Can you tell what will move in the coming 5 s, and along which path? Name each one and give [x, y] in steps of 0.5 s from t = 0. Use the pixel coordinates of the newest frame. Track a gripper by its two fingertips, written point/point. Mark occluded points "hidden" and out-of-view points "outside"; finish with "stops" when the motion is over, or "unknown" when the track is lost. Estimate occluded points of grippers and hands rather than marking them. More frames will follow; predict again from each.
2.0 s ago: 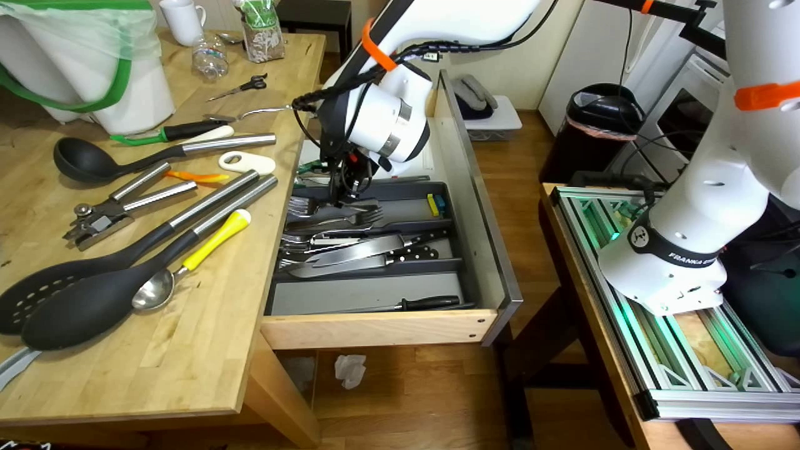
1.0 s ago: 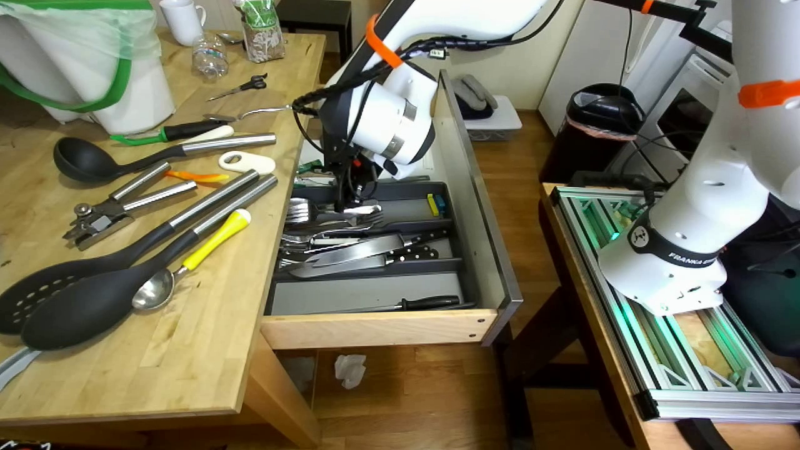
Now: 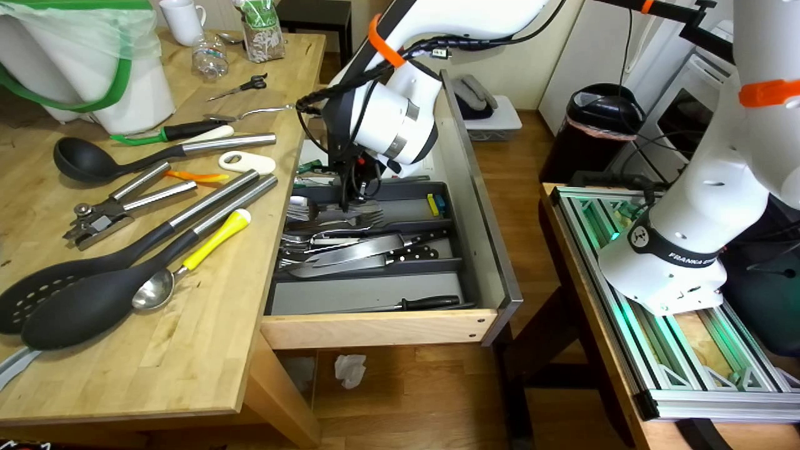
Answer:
gripper: [343, 207]/[342, 204] [338, 202]/[336, 188] [324, 197]/[321, 184] [325, 204]/[323, 195] [326, 209]/[325, 202] [327, 210]/[325, 203] [329, 212]/[327, 205] [325, 211]/[323, 203] [326, 215]/[324, 208] stops

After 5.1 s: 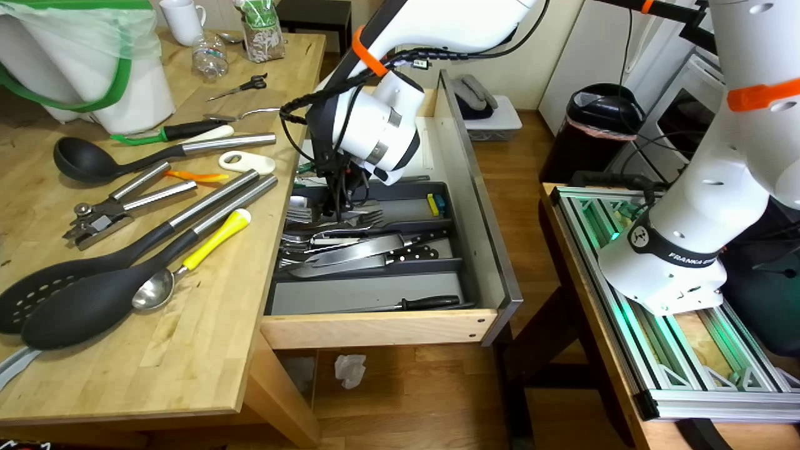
silver fork: [331, 210] [334, 216] [337, 221] [354, 223] [381, 222] [402, 209] [400, 198] [398, 188] [392, 179] [382, 172] [364, 176]
gripper: [327, 215]/[326, 211] [324, 215]/[324, 212] [326, 218]/[325, 215] [346, 234]/[344, 231] [382, 229]/[378, 227] [412, 206]/[407, 206] [407, 175]/[403, 176] [404, 180]/[400, 183] [404, 181]/[400, 183] [398, 170]/[395, 173] [367, 169]/[364, 171]

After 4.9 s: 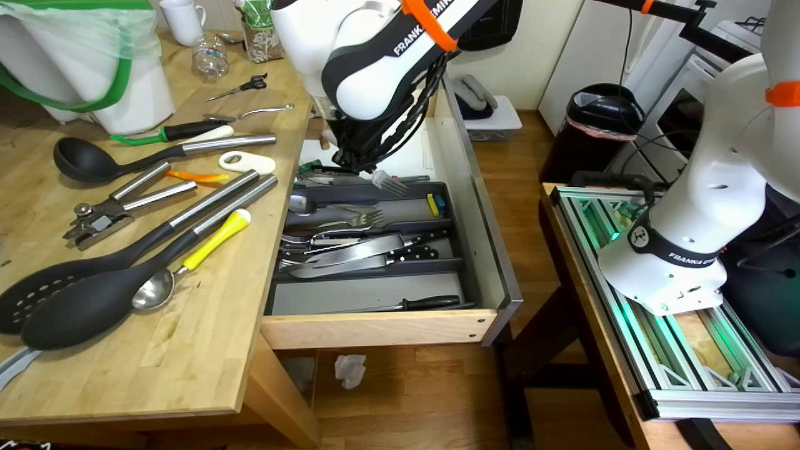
silver fork: [366, 174] [351, 188] [344, 195] [340, 203] stops
gripper: [371, 167]/[368, 169] [355, 182]/[353, 185] [350, 186]/[349, 190] [344, 193]/[343, 196] [336, 197]/[335, 200] [343, 200]/[342, 204] stops

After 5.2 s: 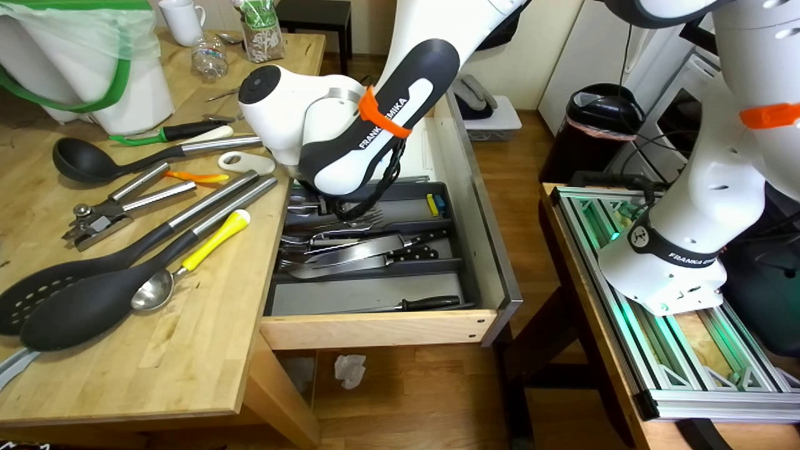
gripper: [338, 204]/[338, 207] [334, 209]/[335, 212] [335, 211]/[335, 215] [336, 218]/[336, 221] [344, 218]/[343, 222] [347, 208]/[346, 212] [348, 206]/[347, 210] [347, 208]/[347, 211] [346, 207]/[345, 215] [346, 195]/[342, 223] [354, 192]/[344, 230]

